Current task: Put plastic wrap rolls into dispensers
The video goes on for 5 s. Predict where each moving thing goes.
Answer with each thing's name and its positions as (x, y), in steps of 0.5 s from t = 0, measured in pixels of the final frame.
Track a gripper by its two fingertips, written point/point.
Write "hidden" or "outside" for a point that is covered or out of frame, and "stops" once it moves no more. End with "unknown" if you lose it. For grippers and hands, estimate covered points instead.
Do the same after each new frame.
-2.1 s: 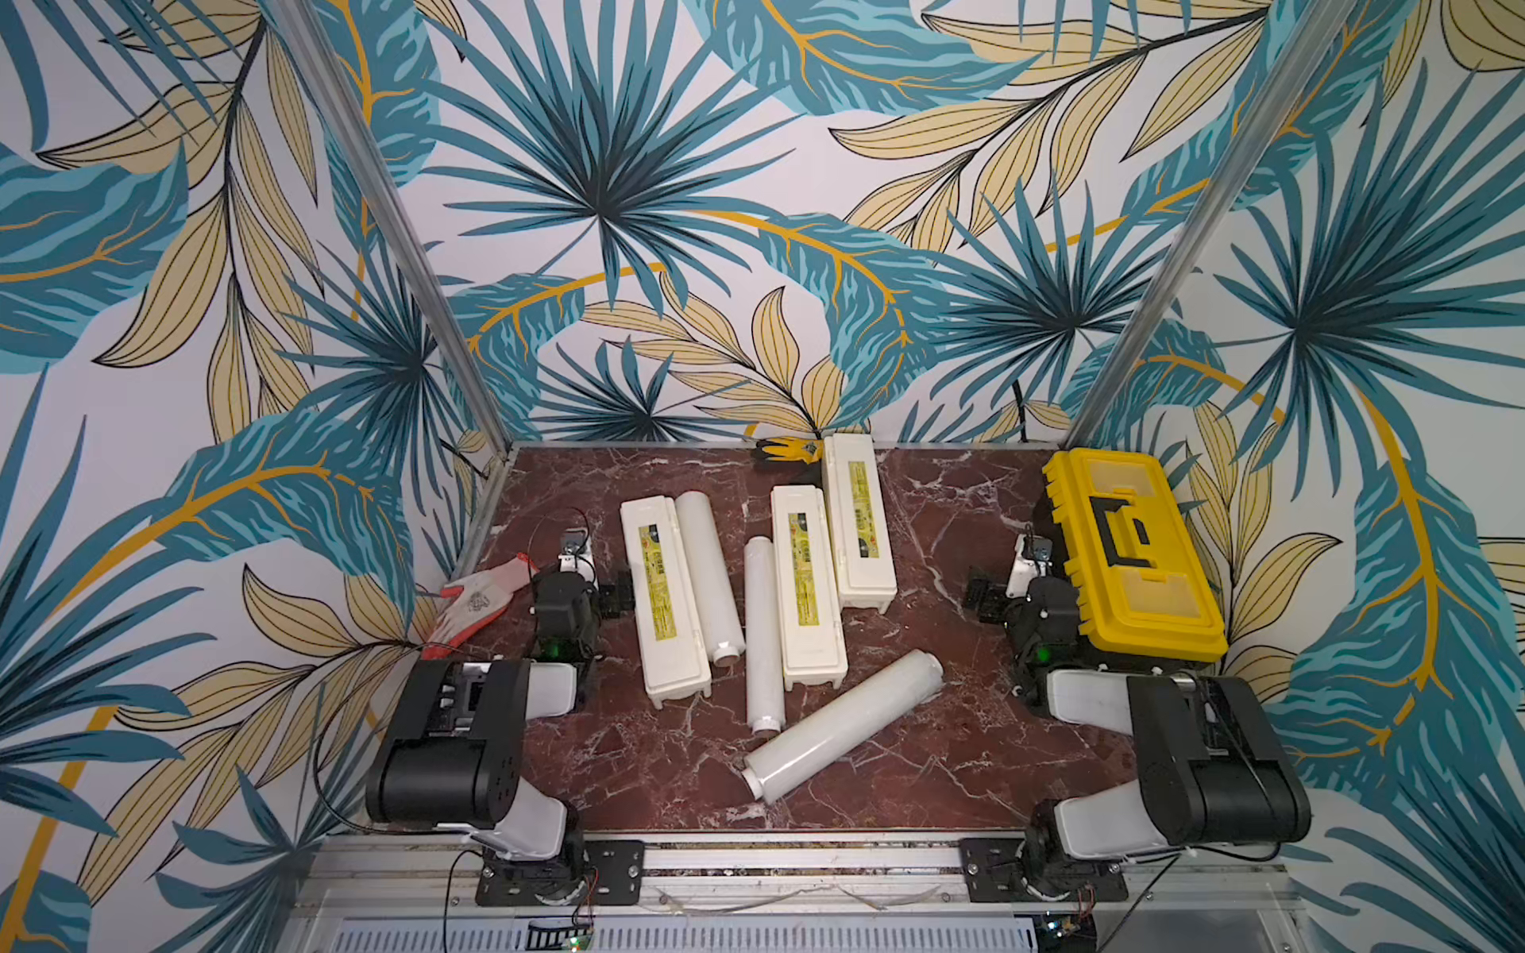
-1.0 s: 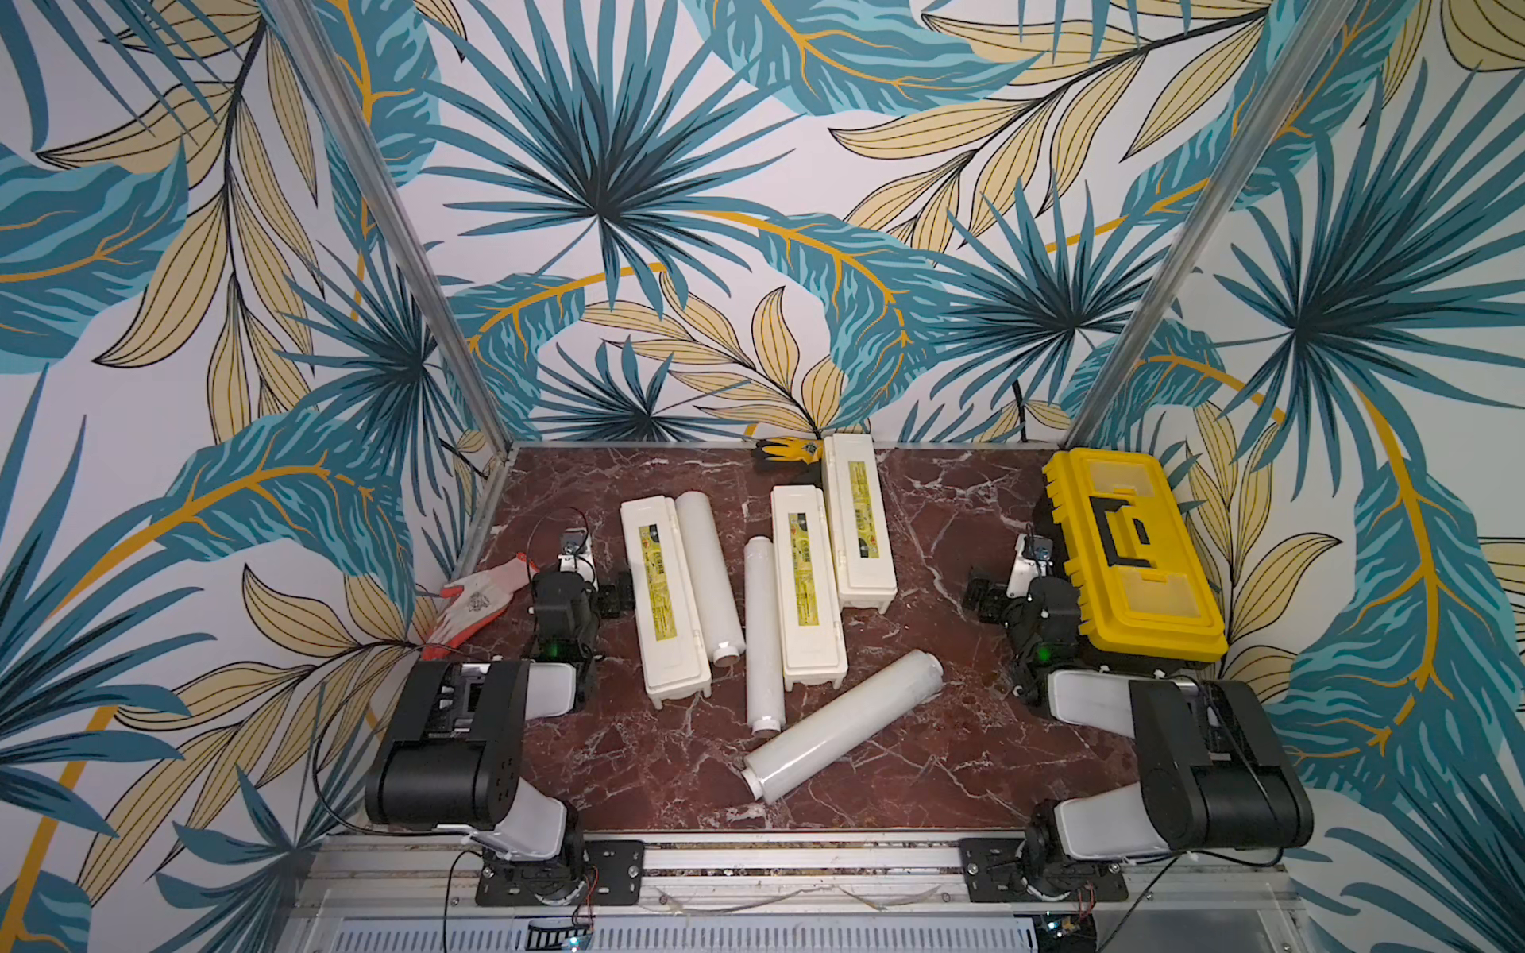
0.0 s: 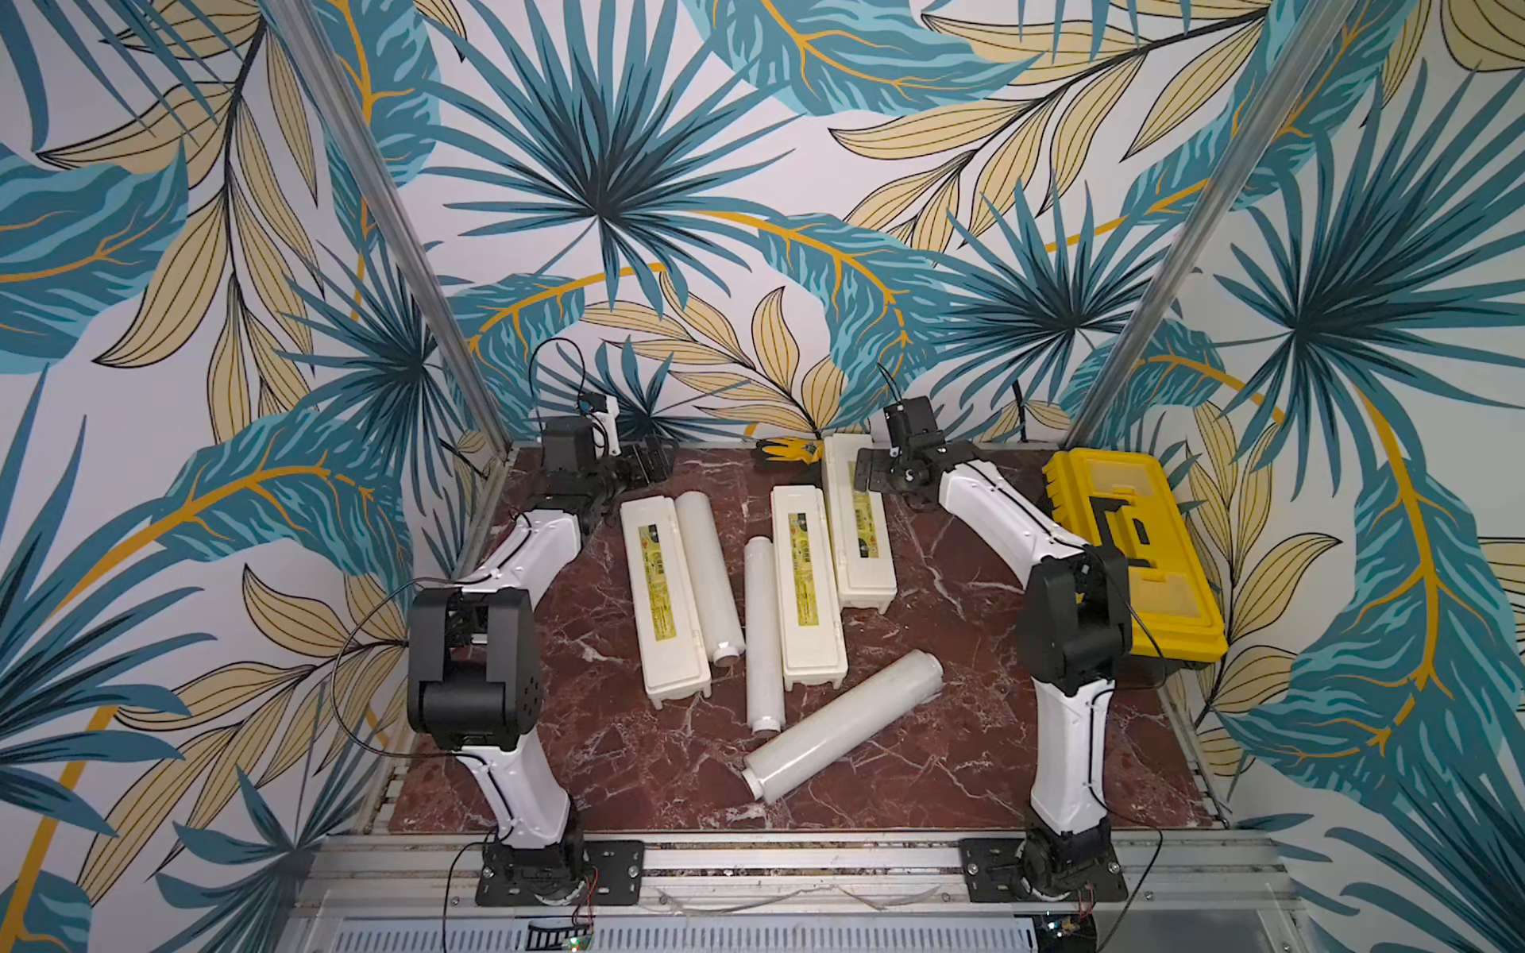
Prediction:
cream dispenser lid with yellow label: (858, 515) (858, 515) (862, 517) (870, 521) (877, 524) (877, 524) (880, 526) (883, 528) (903, 495) (891, 456) (859, 437)
cream dispenser base: (858, 524) (858, 524) (862, 526) (870, 531) (874, 534) (875, 534) (878, 535) (881, 537) (895, 503) (874, 460) (839, 441)
left gripper: (667, 479)/(665, 450) (677, 487)/(674, 457) (682, 489)/(680, 460) (687, 487)/(685, 458) (688, 487)/(685, 458) (687, 480)/(684, 451) (702, 472)/(699, 446) (718, 445)/(714, 425) (760, 416)/(751, 416) (801, 403)/(788, 418) (814, 398)/(799, 416)
right gripper: (855, 486)/(858, 455) (836, 495)/(838, 464) (836, 510)/(836, 479) (847, 519)/(844, 488) (849, 511)/(847, 480) (844, 505)/(844, 477) (845, 507)/(847, 478) (847, 510)/(848, 480) (868, 471)/(874, 467) (864, 426)/(875, 443) (841, 407)/(853, 428)

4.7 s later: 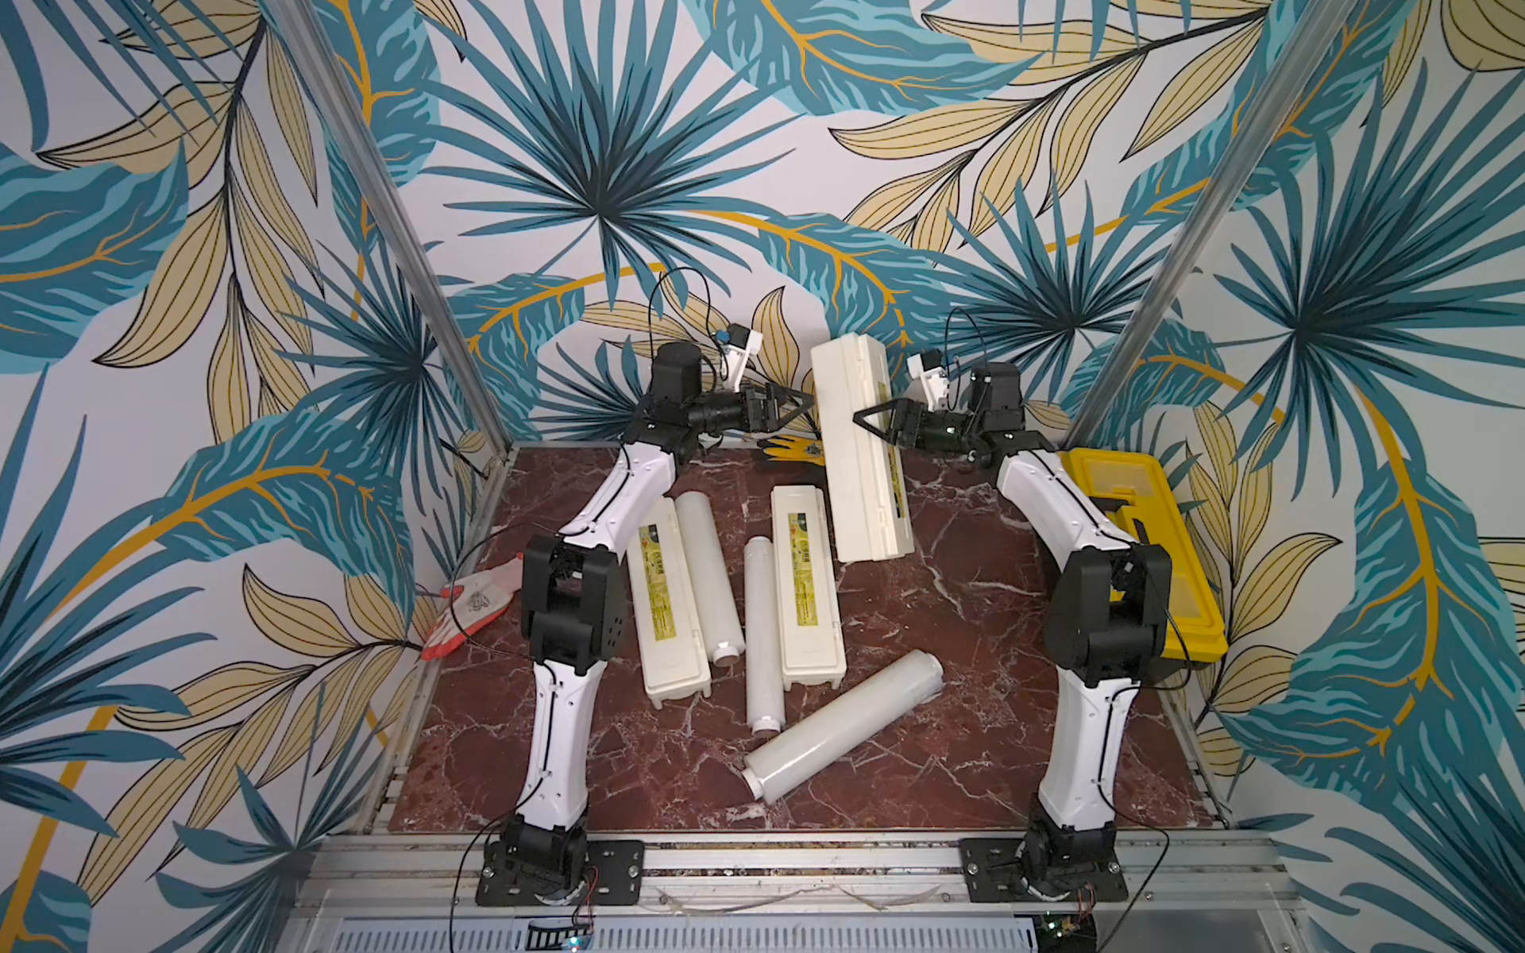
cream dispenser lid with yellow label: (874, 446) (849, 432) (836, 427) (836, 436) (834, 441) (827, 449) (830, 464) (835, 477) (836, 489) stops
cream dispenser base: (855, 448) (828, 436) (814, 432) (814, 441) (813, 443) (806, 452) (804, 466) (805, 480) (805, 489) stops
left gripper: (813, 400)/(798, 417) (815, 396)/(800, 415) (813, 395)/(799, 415) (814, 405)/(800, 424) (820, 407)/(805, 426) (818, 418)/(805, 435) (816, 429)/(804, 446) (815, 436)/(803, 453) (813, 444)/(801, 459) stops
right gripper: (853, 415)/(865, 434) (833, 403)/(845, 424) (824, 398)/(835, 420) (822, 407)/(834, 427) (820, 410)/(832, 429) (815, 418)/(826, 437) (813, 432)/(824, 449) (813, 441)/(824, 459) (811, 449)/(823, 466) stops

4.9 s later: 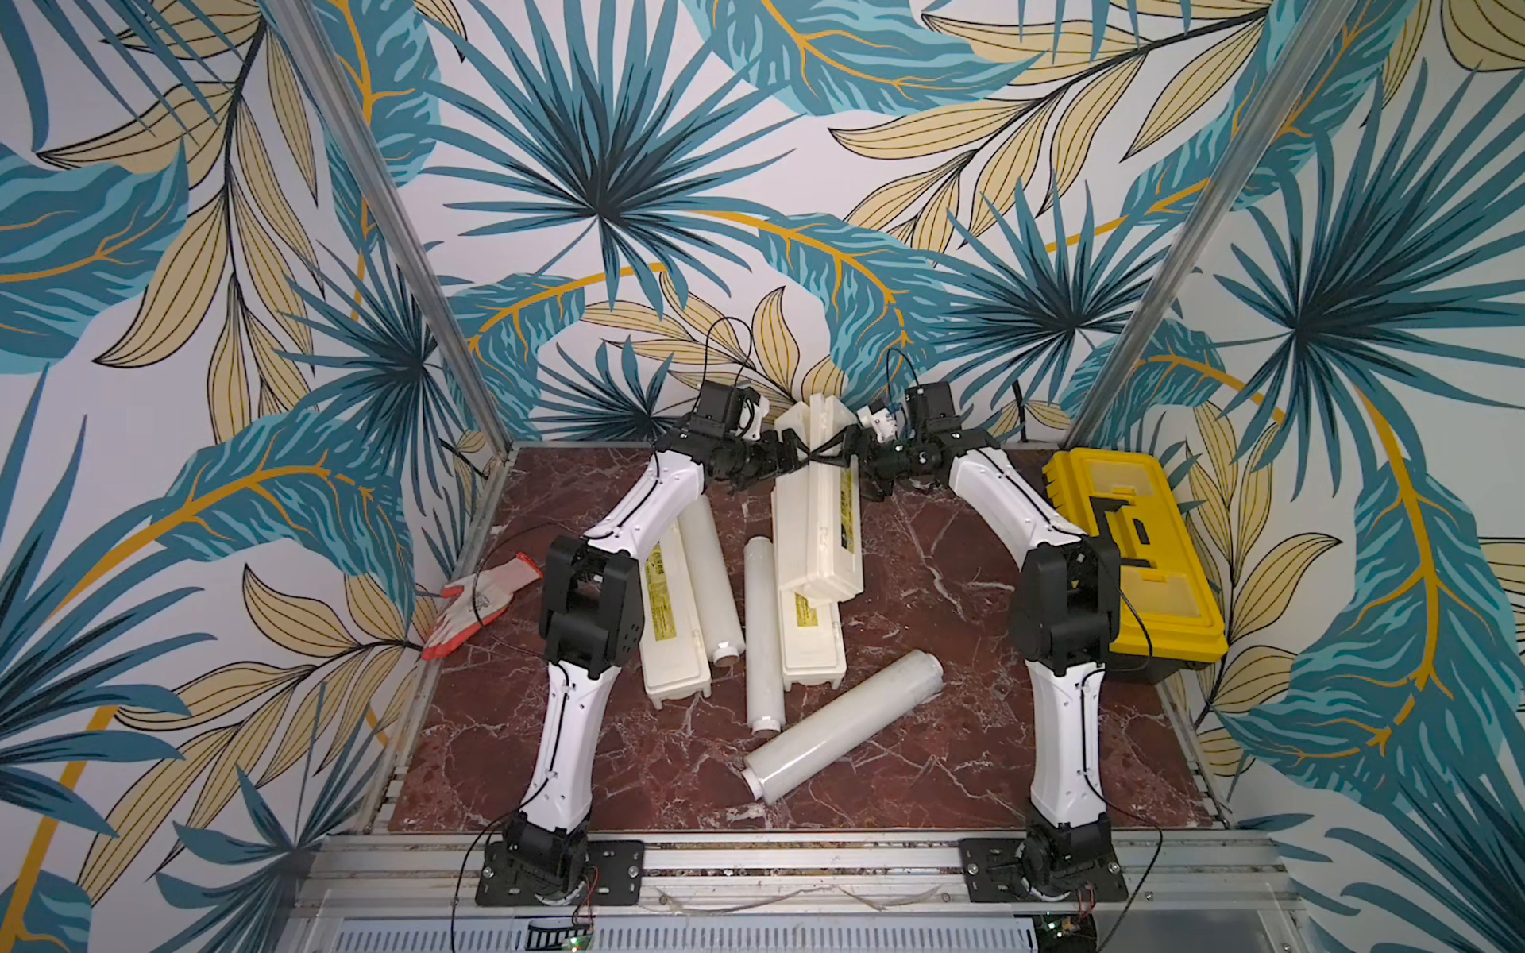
cream dispenser lid with yellow label: (834, 493) (834, 498) (833, 500) (833, 501) (832, 504) (835, 509) (838, 510) (840, 510) (838, 508) (848, 495) (882, 482)
right gripper: (808, 455)/(820, 472) (805, 458)/(817, 475) (802, 461)/(814, 477) (802, 463)/(813, 480) (800, 466)/(813, 483) (802, 471)/(816, 486) (804, 472)/(819, 486) (806, 471)/(821, 486) (808, 469)/(821, 485) (823, 458)/(835, 473) (858, 446)/(868, 455)

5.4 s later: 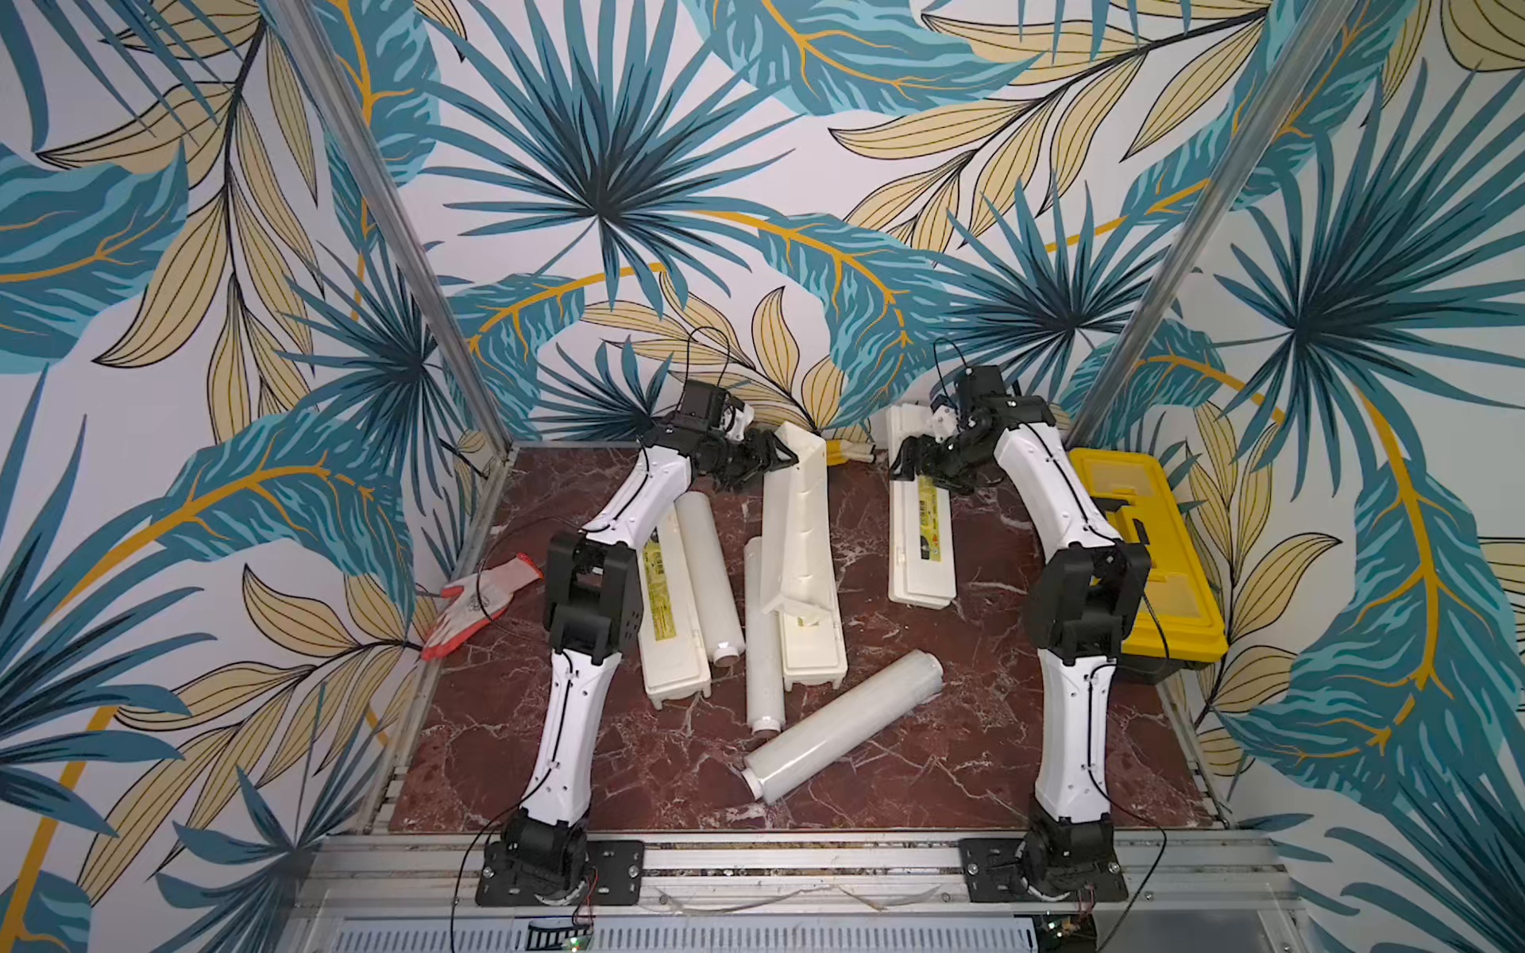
cream dispenser lid with yellow label: (920, 503) (962, 549) (970, 565) stops
cream dispenser base: (798, 517) (801, 520) (801, 522) (802, 524) (807, 526) (821, 529) (882, 533) (897, 563) stops
white plastic wrap roll: (843, 727) (843, 727) (843, 727) (843, 727) (843, 727) (843, 727) (844, 727) (847, 728) (853, 738) (860, 754) (868, 768)
left gripper: (798, 457)/(789, 465) (804, 461)/(794, 468) (806, 463)/(797, 470) (809, 464)/(799, 471) (813, 464)/(802, 473) (815, 458)/(801, 470) (797, 435)/(783, 444) (771, 459)/(759, 437) (765, 471)/(753, 445) (756, 474)/(746, 448) (757, 489)/(748, 463)
right gripper: (891, 472)/(898, 455) (928, 516)/(931, 490) (916, 523)/(920, 499) (854, 504)/(863, 489) (825, 501)/(837, 494) (836, 509)/(847, 509) (896, 507)/(905, 506) (909, 534)/(913, 522) (899, 536)/(901, 508) (929, 580)/(918, 554) (934, 715)/(916, 678)

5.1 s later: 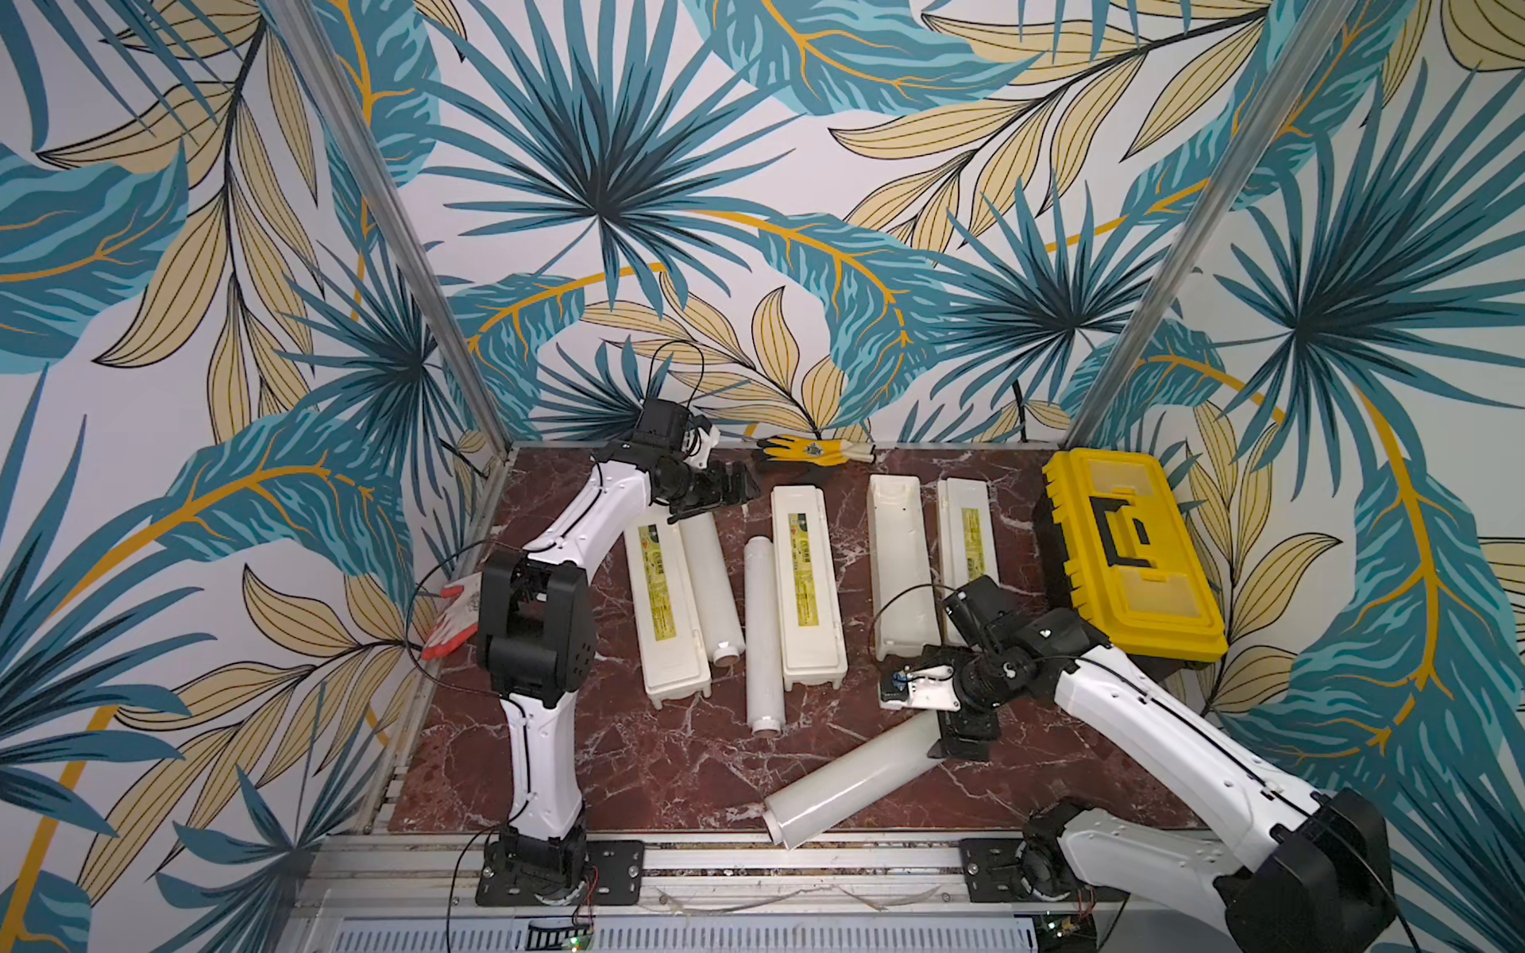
white plastic wrap roll: (870, 772) (863, 760) (860, 755) (853, 743) (865, 732) (877, 721) (889, 669) (902, 590) (912, 530) (908, 547) (905, 565)
right gripper: (934, 753)/(915, 712) (920, 760)/(901, 720) (898, 772)/(874, 731) (884, 767)/(860, 727) (890, 761)/(876, 719) (896, 755)/(892, 711) (894, 700)/(907, 667) (886, 612)/(922, 598) (879, 543)/(934, 545) (878, 554)/(933, 556) (877, 565)/(932, 567)

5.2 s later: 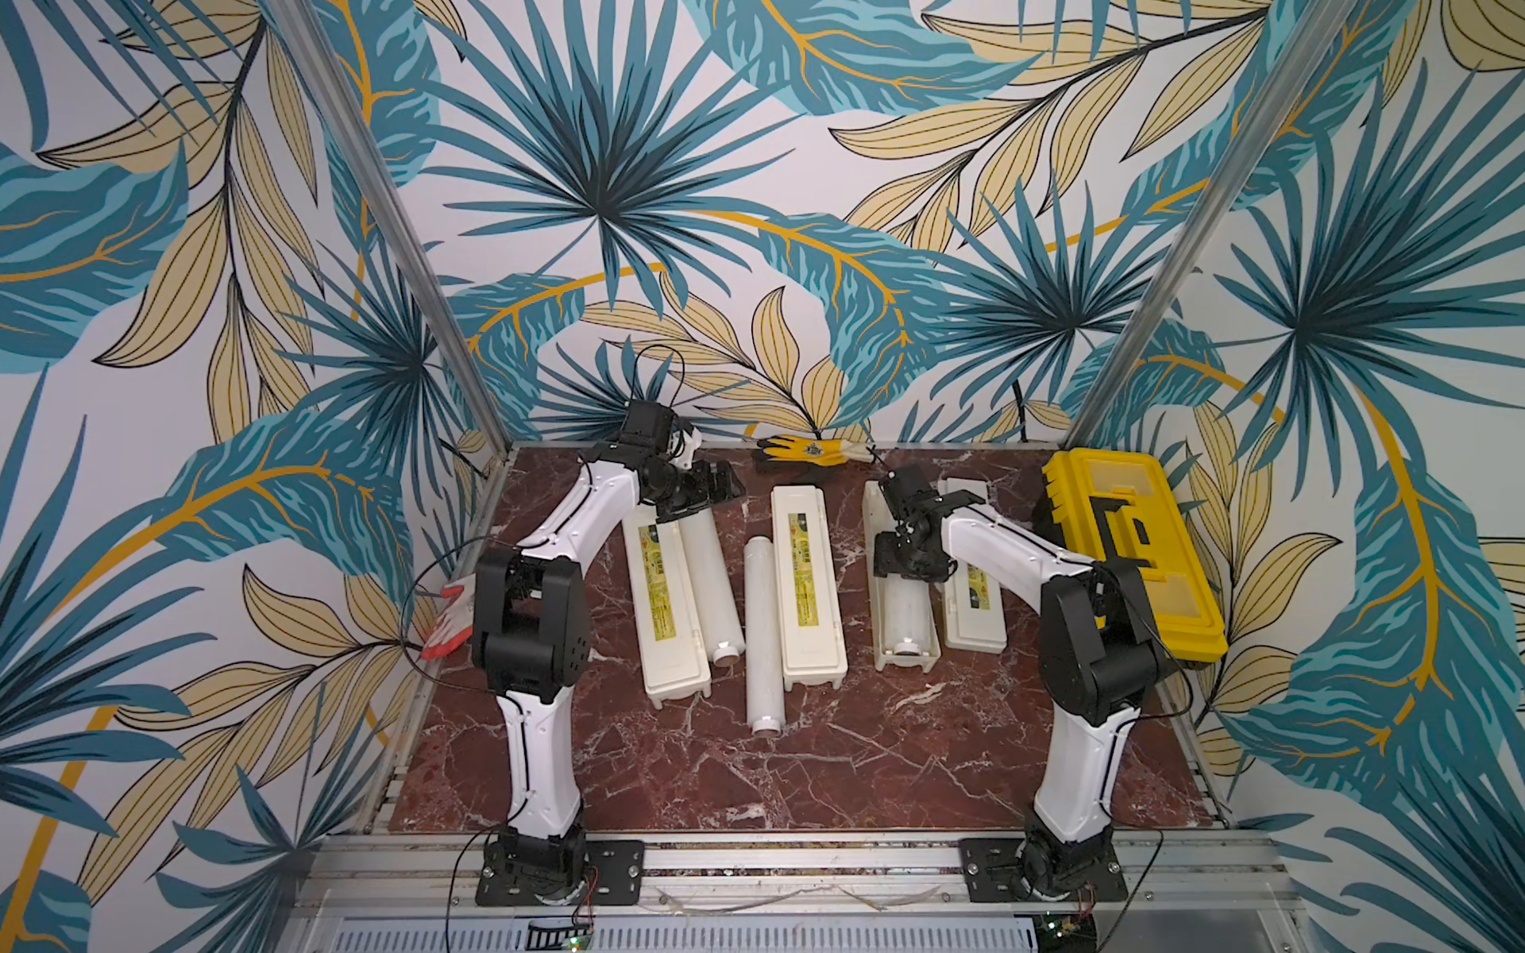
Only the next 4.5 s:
left gripper: (741, 491)/(729, 465) (741, 491)/(729, 465) (741, 491)/(729, 465) (741, 491)/(730, 465) (742, 494)/(732, 467) (744, 496)/(734, 467) (734, 484)/(724, 455) (736, 465)/(727, 438) (743, 457)/(734, 431) (751, 460)/(741, 434)
right gripper: (877, 569)/(932, 572) (872, 574)/(927, 574) (867, 577)/(922, 577) (855, 574)/(915, 573) (867, 557)/(917, 547) (919, 526)/(928, 495) (939, 522)/(948, 493) (939, 536)/(946, 507) stops

